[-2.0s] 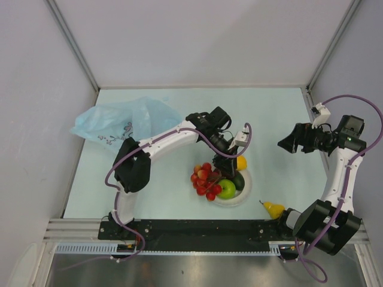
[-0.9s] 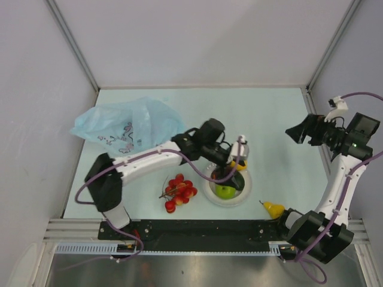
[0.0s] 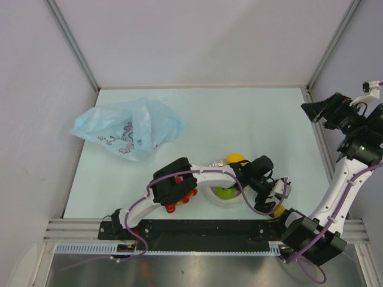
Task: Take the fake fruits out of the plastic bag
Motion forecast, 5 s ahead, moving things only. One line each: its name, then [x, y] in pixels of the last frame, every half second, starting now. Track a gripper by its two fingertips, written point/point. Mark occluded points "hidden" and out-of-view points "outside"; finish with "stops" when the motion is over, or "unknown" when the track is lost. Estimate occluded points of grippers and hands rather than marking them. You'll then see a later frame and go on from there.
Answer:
yellow pear: [274, 210] [275, 209] [244, 159] [211, 167] [205, 182] stops
robot's left gripper: [282, 202]/[275, 217] [282, 207]/[278, 217] [244, 153]/[247, 165] [206, 169]/[212, 178] [208, 178]/[208, 190] [214, 178]/[212, 190] [213, 171]/[211, 191] [210, 157]/[211, 180] [157, 179]/[161, 195] [158, 189]/[160, 201] [162, 195]/[162, 196]
robot's right gripper: [304, 104]/[319, 109] [303, 105]/[318, 110] [323, 97]/[337, 105] [320, 98]/[332, 106] [314, 103]/[327, 111] [314, 105]/[327, 114] [314, 105]/[327, 114] [313, 105]/[325, 114] [302, 105]/[314, 112] stops

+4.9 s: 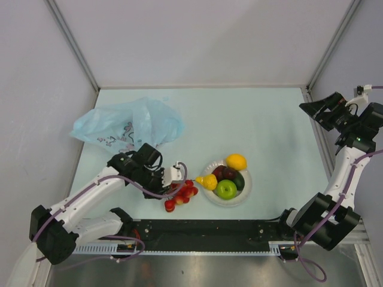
bunch of red grapes: [180, 193] [181, 190] [204, 161] [219, 145] [227, 160] [231, 169] [231, 169] [227, 168] [217, 167] [206, 164] [198, 163]
robot's left gripper: [161, 194]/[161, 198] [167, 181]/[167, 181] [186, 152]/[186, 152] [201, 141]/[201, 141] [211, 162]/[211, 162] [210, 167]/[210, 167] [208, 165]/[209, 166] [205, 160]/[208, 166] [204, 157]/[210, 170] [205, 157]/[210, 170] [185, 146]/[193, 163]
robot's right gripper: [301, 104]/[311, 113] [302, 104]/[312, 112] [304, 105]/[314, 113] [306, 109]/[318, 117] [307, 110]/[319, 118] [306, 113]/[317, 121] [307, 112]/[318, 122] stops

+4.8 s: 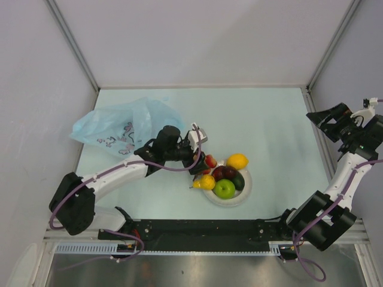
bunch of red grapes: [201, 163] [196, 163] [193, 163] [195, 162] [200, 157] [208, 154] [217, 159] [221, 164] stops
dark purple plum: [229, 173] [229, 173] [229, 173] [229, 173] [229, 173] [229, 173] [232, 175] [235, 178] stops
robot's left gripper: [201, 152]/[208, 166] [177, 155]/[181, 175] [177, 167]/[178, 182] [181, 173]/[182, 178] [187, 161]/[187, 161] [196, 149]/[196, 149] [206, 160]/[206, 160] [211, 164]/[212, 166] [211, 163]/[214, 172] [208, 160]/[214, 180] [173, 143]/[184, 162]
robot's right gripper: [309, 114]/[319, 124] [309, 112]/[319, 122] [309, 112]/[318, 122] [309, 113]/[319, 123] [310, 113]/[319, 123] [309, 116]/[318, 126] [309, 116]/[318, 126] [310, 116]/[319, 126] [310, 116]/[319, 126] [310, 116]/[319, 126] [299, 114]/[312, 122]

